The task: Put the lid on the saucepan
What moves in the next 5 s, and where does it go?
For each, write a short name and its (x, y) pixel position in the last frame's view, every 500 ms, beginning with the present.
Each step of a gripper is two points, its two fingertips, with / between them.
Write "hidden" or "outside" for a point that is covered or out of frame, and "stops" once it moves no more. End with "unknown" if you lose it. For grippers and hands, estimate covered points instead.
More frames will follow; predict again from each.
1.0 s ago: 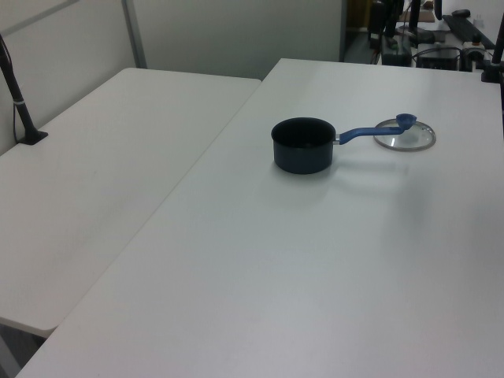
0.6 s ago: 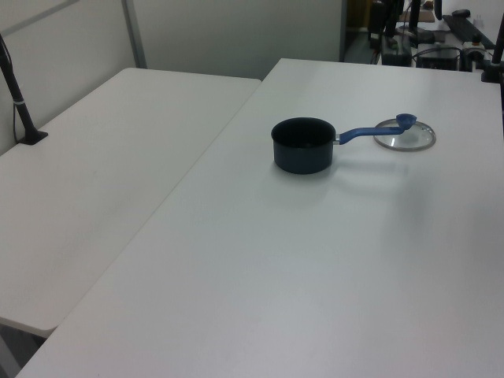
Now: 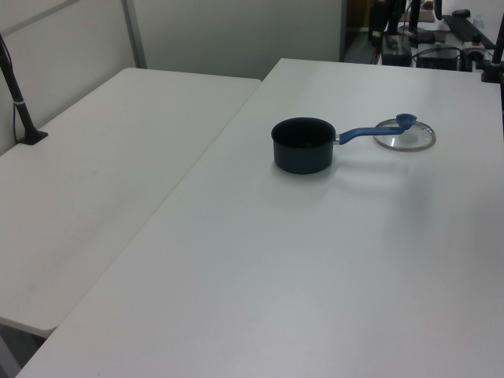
glass lid with blue knob: (405, 134) (405, 134) (405, 134) (405, 134) (405, 134) (404, 134) (401, 132) (390, 95) (359, 73) (322, 93) (305, 120)
gripper: (391, 35)/(377, 46) (405, 29)/(404, 42) (424, 55)/(423, 70) (421, 91)/(419, 106) (409, 107)/(404, 122) (409, 114)/(404, 129) (406, 121)/(401, 131) (399, 74)/(392, 83) (367, 62)/(351, 67) (337, 82)/(316, 85) (319, 109)/(299, 113)

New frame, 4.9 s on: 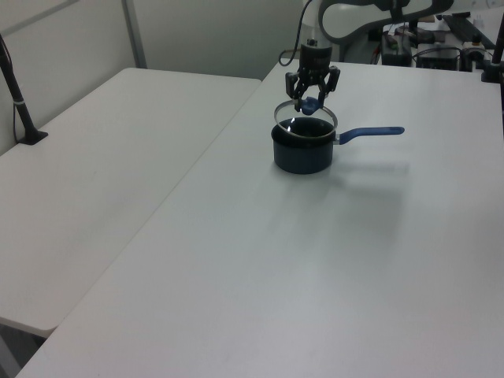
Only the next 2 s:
glass lid with blue knob: (306, 119) (303, 126) (304, 130) stops
gripper: (319, 108)/(299, 112) (317, 115)/(297, 119) (320, 114)/(293, 119) (322, 93)/(293, 97) (362, 51)/(332, 56)

